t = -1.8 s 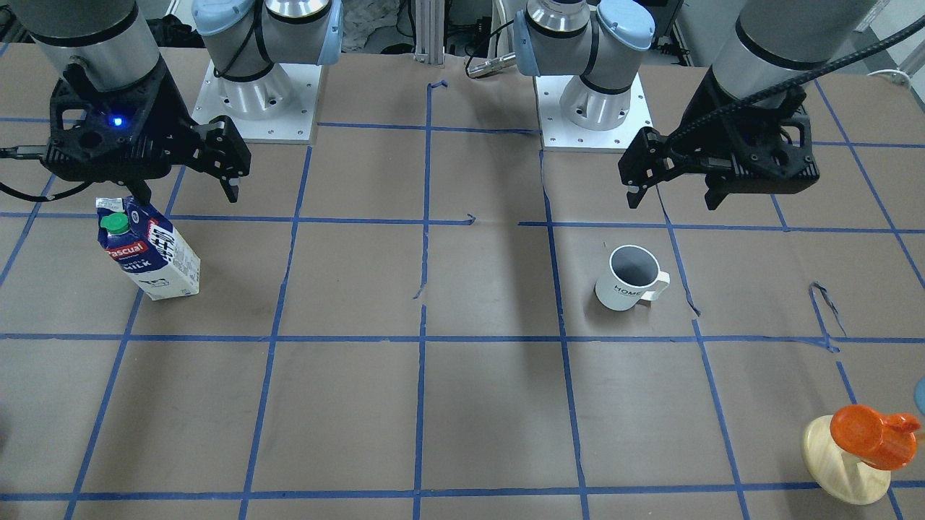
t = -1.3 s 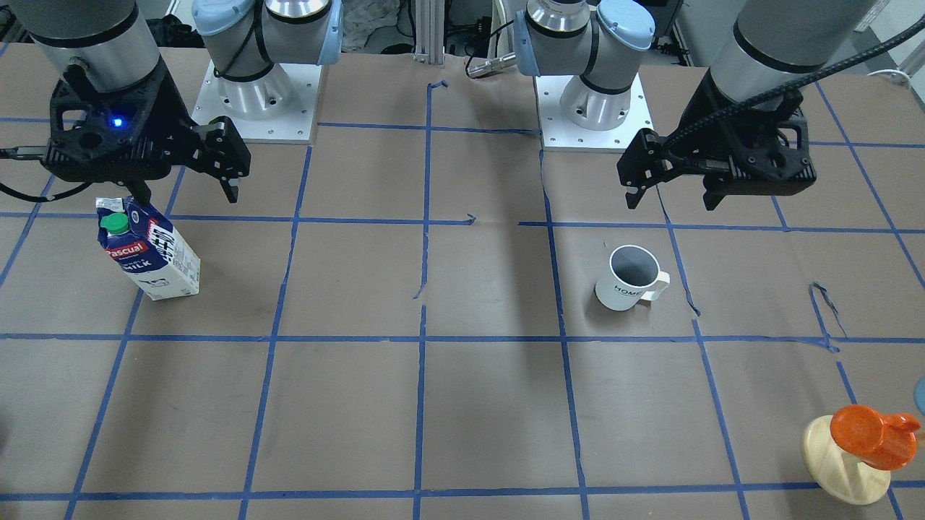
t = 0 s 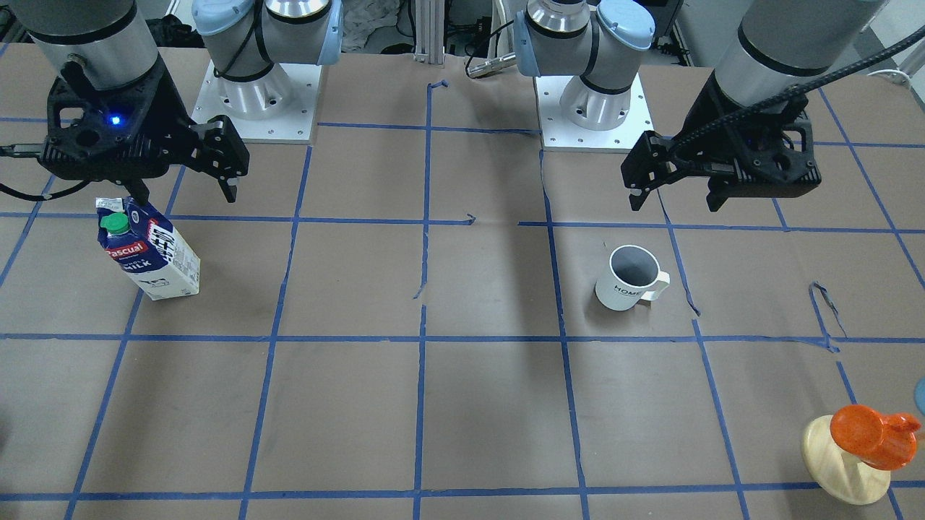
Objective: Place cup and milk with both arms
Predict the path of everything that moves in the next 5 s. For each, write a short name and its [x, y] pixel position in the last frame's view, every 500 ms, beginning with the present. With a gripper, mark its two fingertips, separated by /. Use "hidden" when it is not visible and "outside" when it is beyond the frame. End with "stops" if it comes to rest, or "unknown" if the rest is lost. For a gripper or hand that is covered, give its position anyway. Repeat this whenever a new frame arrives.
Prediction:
white mug: [629, 277] [629, 277] [629, 277] [629, 277] [629, 277] [629, 277] [629, 278] [628, 287] [627, 295] [565, 301] [485, 291]
robot's left gripper: [707, 205]/[636, 205] [707, 205]/[637, 204] [723, 212]/[657, 217] [719, 229]/[664, 241] [691, 234]/[650, 258] [671, 245]/[634, 269] [663, 246]/[628, 268] [645, 260]/[638, 265] [642, 275]/[640, 277] [575, 282]/[573, 284] [501, 273]/[499, 274]

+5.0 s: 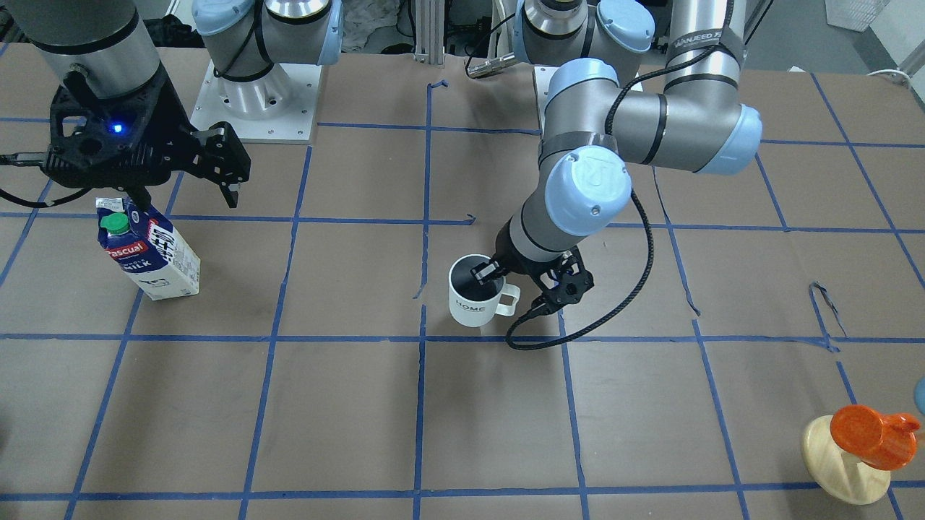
white mug: [478, 290] [456, 288] [435, 286] stops
blue and white milk carton: [150, 251] [150, 251] [150, 251] [150, 251] [150, 251] [153, 254] [165, 263] [177, 272] [236, 279] [323, 282] [338, 283]
robot's left gripper: [497, 272]/[495, 274] [459, 267]/[457, 268] [444, 266]/[441, 268] [459, 257]/[423, 276] [525, 259]/[471, 277] [625, 247]/[563, 259] [692, 222]/[626, 223] [702, 208]/[636, 206] [684, 195]/[619, 191] [674, 186]/[608, 180] [672, 183]/[607, 178]
robot's right gripper: [231, 201]/[151, 205] [227, 201]/[147, 204] [208, 207]/[130, 212] [156, 211]/[83, 226] [154, 220]/[91, 236] [155, 227]/[100, 241] [136, 230]/[109, 236] [129, 237]/[101, 242] [237, 256]/[209, 257] [341, 251]/[315, 250] [362, 257]/[338, 256]

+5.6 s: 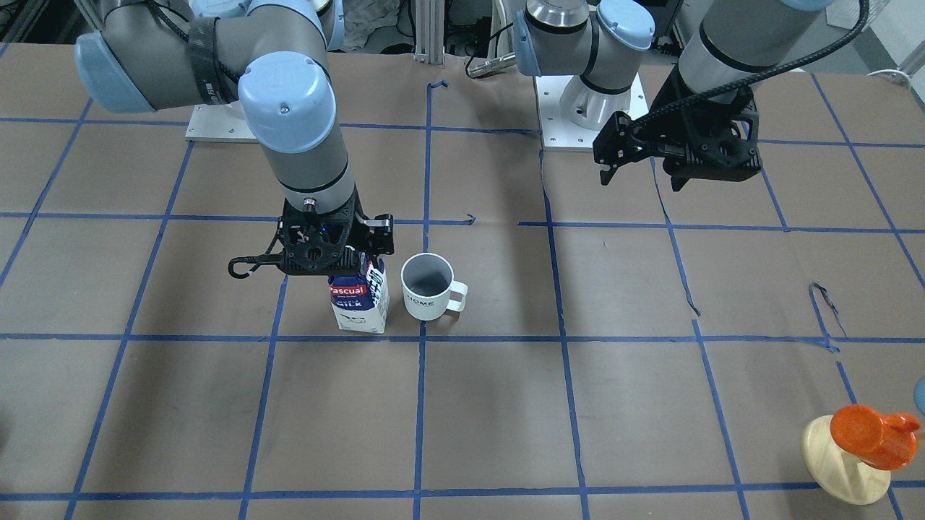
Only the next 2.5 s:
robot's right gripper: [371, 261]/[326, 262] [361, 230]/[292, 231] [278, 185]/[201, 187] [237, 177]/[156, 177] stops

